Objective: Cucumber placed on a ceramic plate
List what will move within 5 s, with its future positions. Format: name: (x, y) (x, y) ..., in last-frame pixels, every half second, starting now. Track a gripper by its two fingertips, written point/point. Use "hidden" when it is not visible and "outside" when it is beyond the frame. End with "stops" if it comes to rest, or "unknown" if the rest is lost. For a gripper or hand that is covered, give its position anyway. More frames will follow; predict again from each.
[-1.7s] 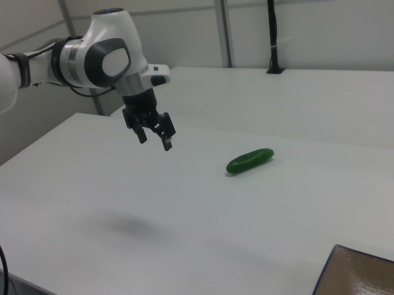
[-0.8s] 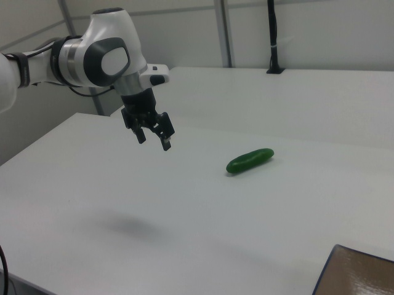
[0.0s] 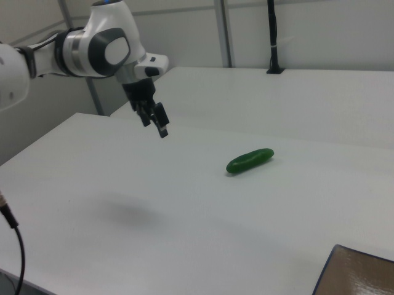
green cucumber: (250, 160) (250, 160) (250, 160) (250, 160) (250, 160) (252, 160) (254, 160) (259, 149) (269, 146) (289, 174) (309, 201)
gripper: (164, 136)/(148, 126) (191, 126)/(179, 113) (219, 132)/(210, 117) (240, 151)/(231, 137) (252, 164)/(242, 152) (255, 170)/(246, 160) (256, 169)/(251, 163) (269, 154)/(263, 148) (266, 148)/(258, 142) (271, 163)/(262, 159) (309, 202)/(295, 198)

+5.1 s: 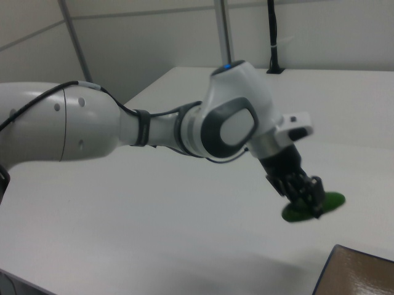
green cucumber: (313, 206) (325, 239) (336, 272) hidden hidden hidden (353, 287) (354, 287) (357, 287) (359, 288) (361, 288)
gripper: (318, 213)/(304, 209) (337, 257)/(319, 251) (345, 284)/(327, 277) (354, 284)/(318, 270) (357, 270)/(321, 253) (324, 228)/(295, 210) (246, 181)/(222, 163) (194, 153)/(174, 139) (168, 144)/(147, 137) (156, 140)/(134, 135) (157, 140)/(132, 137)

